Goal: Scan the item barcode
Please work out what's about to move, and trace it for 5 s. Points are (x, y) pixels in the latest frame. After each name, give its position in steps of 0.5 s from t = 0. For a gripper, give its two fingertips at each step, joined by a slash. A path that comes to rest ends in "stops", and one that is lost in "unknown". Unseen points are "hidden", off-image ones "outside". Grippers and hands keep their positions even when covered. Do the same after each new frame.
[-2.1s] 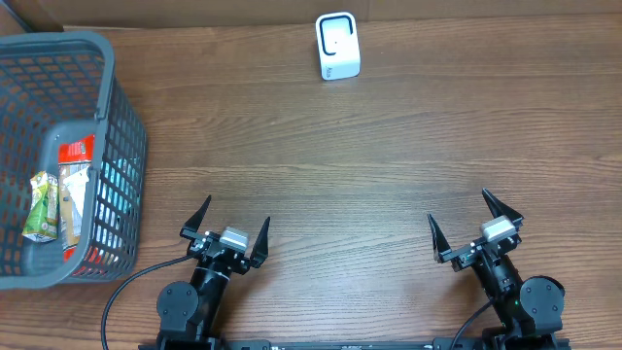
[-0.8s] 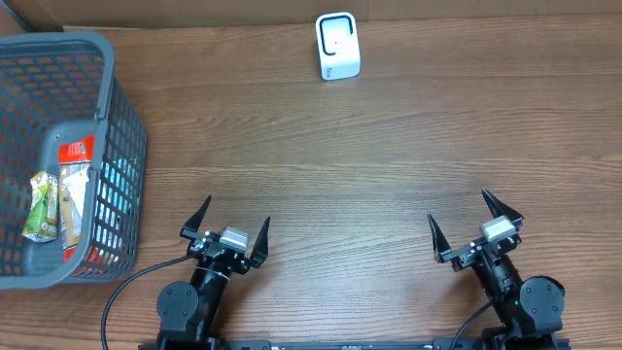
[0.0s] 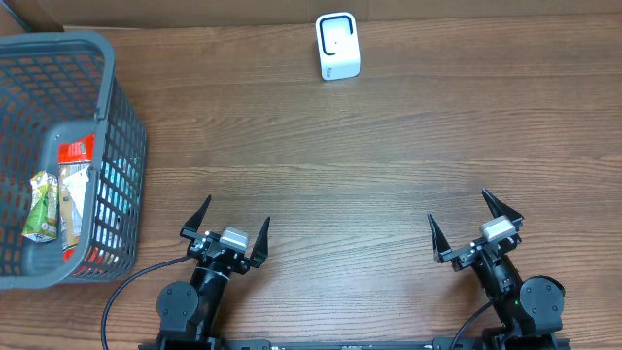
robot's left gripper: (214, 198)/(263, 218) (214, 198)/(263, 218) (214, 198)/(263, 217) (217, 198)/(266, 219) (211, 197)/(264, 217) (184, 149)/(246, 171) (172, 117)/(231, 114) outside/(34, 143) (17, 203)/(53, 156) (60, 209)/(90, 175) (100, 232)/(122, 207)
robot's right gripper: (430, 214)/(480, 191) (430, 214)/(480, 191) (430, 214)/(480, 191) (425, 218)/(473, 193) (424, 218)/(472, 186) (426, 181)/(473, 153) (404, 150)/(443, 136) (400, 149)/(438, 138) stops

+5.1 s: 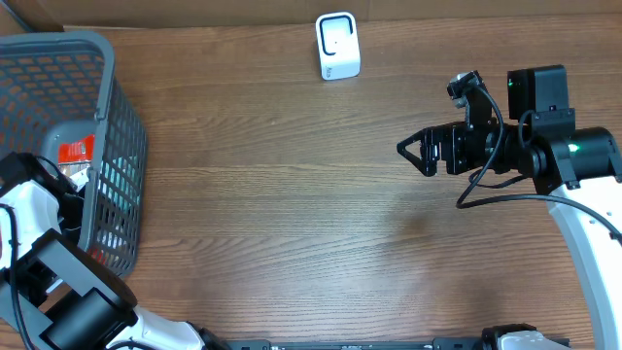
white tube with gold cap: (80, 202) (69, 196) (68, 128) (132, 76) (269, 103) (337, 141) (360, 162) stops
robot's left gripper: (103, 230)/(118, 214) (95, 218)/(96, 218) (5, 155)/(5, 155) (162, 95)/(163, 95) (286, 108)/(286, 107) (342, 164)/(343, 163) (355, 167)/(369, 161) (235, 108)/(270, 93) (32, 166)/(58, 128) (57, 180)/(84, 149) (99, 188)/(123, 165)

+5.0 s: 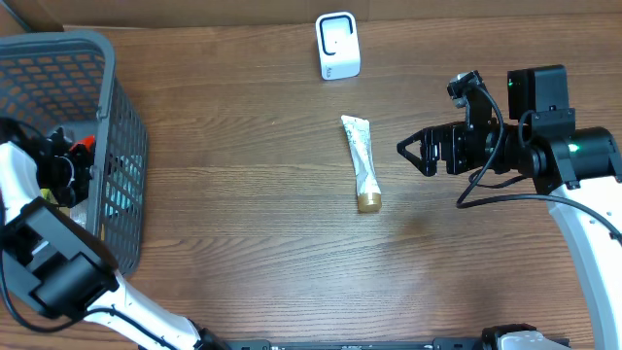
teal packet: (113, 187) (115, 183) (98, 165) (85, 125) (176, 116) (309, 155) (333, 178) stops
robot's left gripper: (99, 188)/(123, 165) (123, 180)/(125, 178) (115, 175)/(115, 175) (44, 116)/(44, 116) (187, 104)/(188, 104) (315, 167)/(315, 167) (321, 174)/(341, 165) (175, 104)/(218, 82) (11, 191)/(40, 152) (56, 208)/(90, 183) (71, 214)/(101, 196)

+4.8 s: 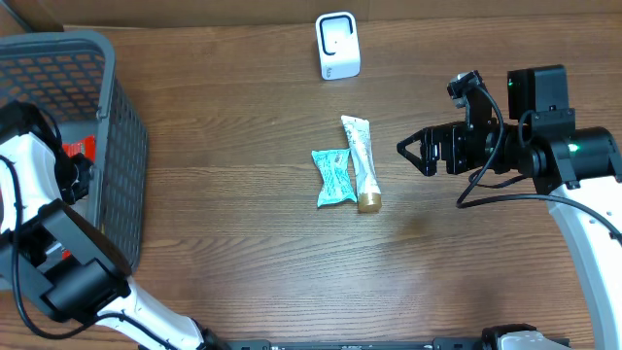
spaghetti pack with orange ends: (80, 202) (80, 202) (73, 202) (72, 194) (50, 130) (104, 100) (226, 126) (296, 160) (307, 170) stops
robot's left gripper: (67, 209)/(98, 190) (69, 219)/(104, 200) (85, 208)/(87, 207) (92, 195)/(93, 195) (45, 110)/(45, 110) (63, 76)/(63, 76) (252, 118)/(253, 118) (287, 162)/(318, 155) (174, 78)/(228, 57) outside/(20, 128) (15, 220)/(66, 190)

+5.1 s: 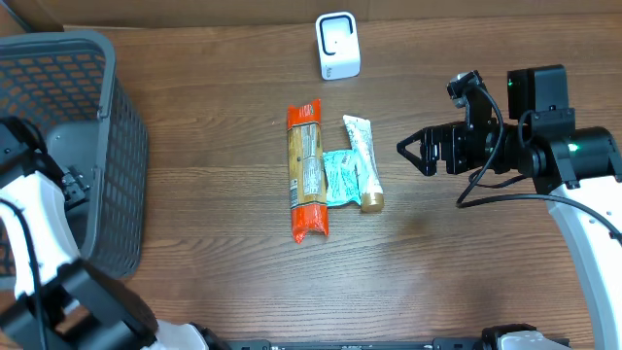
green pouch: hidden hidden hidden (65, 190) (100, 153) (159, 143) (186, 163) (212, 183) (232, 187) (248, 182) (264, 176)
robot's left gripper: (24, 222)/(75, 196) (28, 232)/(77, 210) (57, 220)/(64, 216) (84, 199)/(84, 199) (52, 106)/(52, 106) (170, 81)/(170, 81) (170, 104)/(193, 98) (230, 162)/(251, 155) (205, 200)/(241, 178) (213, 204)/(222, 196) (251, 177)/(254, 176)

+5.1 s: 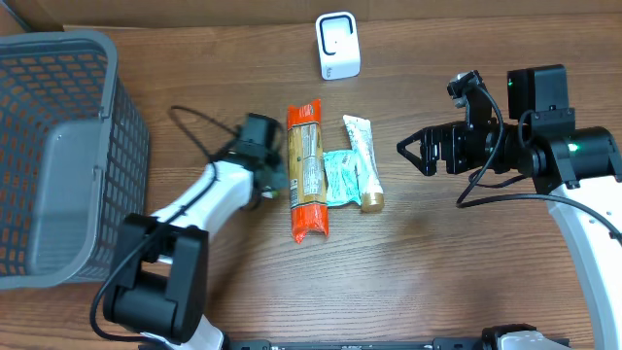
white tube with gold cap: (364, 163) (372, 162) (372, 161) (372, 161) (372, 161) (372, 161) (372, 161) (373, 161) (383, 164) (409, 170) (427, 173)
green pouch: (267, 175) (280, 173) stops
robot's left gripper: (270, 179)/(274, 178) (257, 197)/(297, 197) (245, 146)/(298, 144) (238, 150)/(293, 149) (244, 151)/(297, 149) (250, 153)/(302, 152) (192, 193)/(252, 183) (186, 196)/(246, 185) (194, 191)/(253, 181) (206, 188)/(262, 179) (214, 188)/(268, 182)
robot's right gripper: (399, 149)/(437, 138) (399, 149)/(437, 138) (400, 150)/(437, 139) (400, 144)/(436, 133) (385, 156)/(419, 154) (367, 171)/(400, 167) (368, 177)/(401, 174) (374, 175)/(395, 173) (383, 176)/(384, 176) (426, 182)/(427, 182) (411, 194)/(434, 191)

